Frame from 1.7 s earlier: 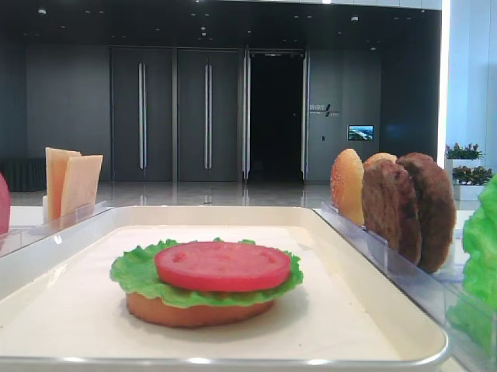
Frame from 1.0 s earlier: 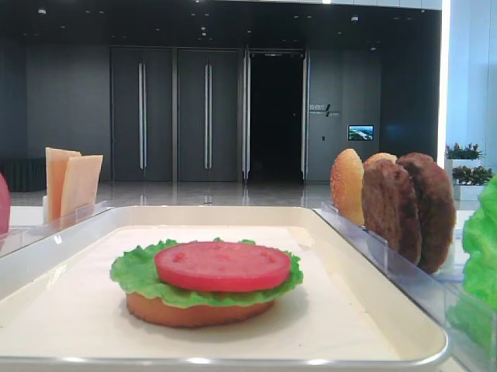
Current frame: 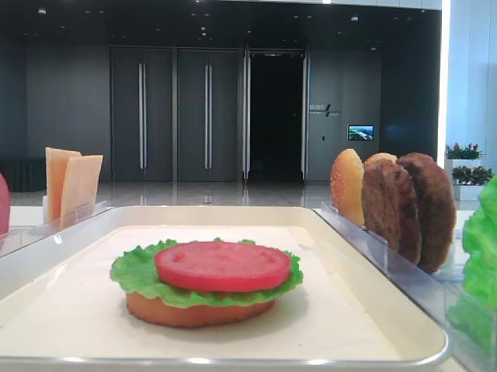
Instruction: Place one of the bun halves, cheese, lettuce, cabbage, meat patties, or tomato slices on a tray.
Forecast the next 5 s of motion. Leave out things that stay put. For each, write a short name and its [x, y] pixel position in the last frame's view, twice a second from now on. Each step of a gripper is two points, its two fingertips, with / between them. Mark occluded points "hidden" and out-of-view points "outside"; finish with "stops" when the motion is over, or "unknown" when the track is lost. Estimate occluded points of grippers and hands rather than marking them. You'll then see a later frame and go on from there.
robot's right gripper: outside outside outside outside outside outside outside [387, 87]/[468, 103] [332, 124]/[411, 137] [327, 146]/[404, 157] [332, 157]/[407, 165]

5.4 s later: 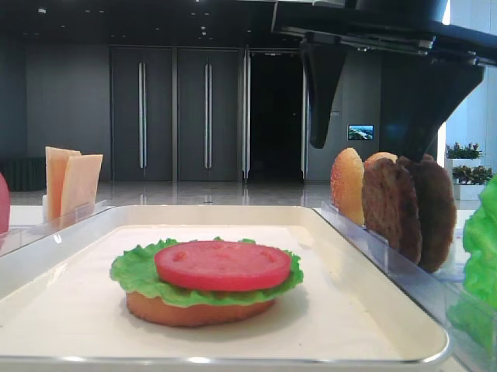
brown meat patty: [391, 212] [391, 212] [391, 212] [391, 199] [360, 123] [252, 56] [137, 80] [139, 179] [184, 215] [185, 215] [189, 225]
robot's right gripper: [327, 155]/[400, 163] [327, 184]/[400, 191] [364, 198]/[397, 198] [381, 197]/[399, 196] [362, 102]/[381, 105] [243, 11]/[261, 27] [147, 56]/[165, 76] [145, 145]/[163, 161] [190, 181]/[206, 196] [189, 176]/[205, 191] [175, 162]/[215, 201]

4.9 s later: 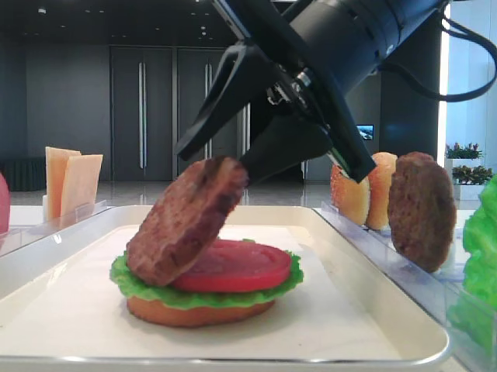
brown meat patty: [186, 221] [205, 245] stops
robot's right gripper: [178, 165]/[211, 198] [199, 130]/[243, 167] [328, 58]/[367, 81] outside outside stops

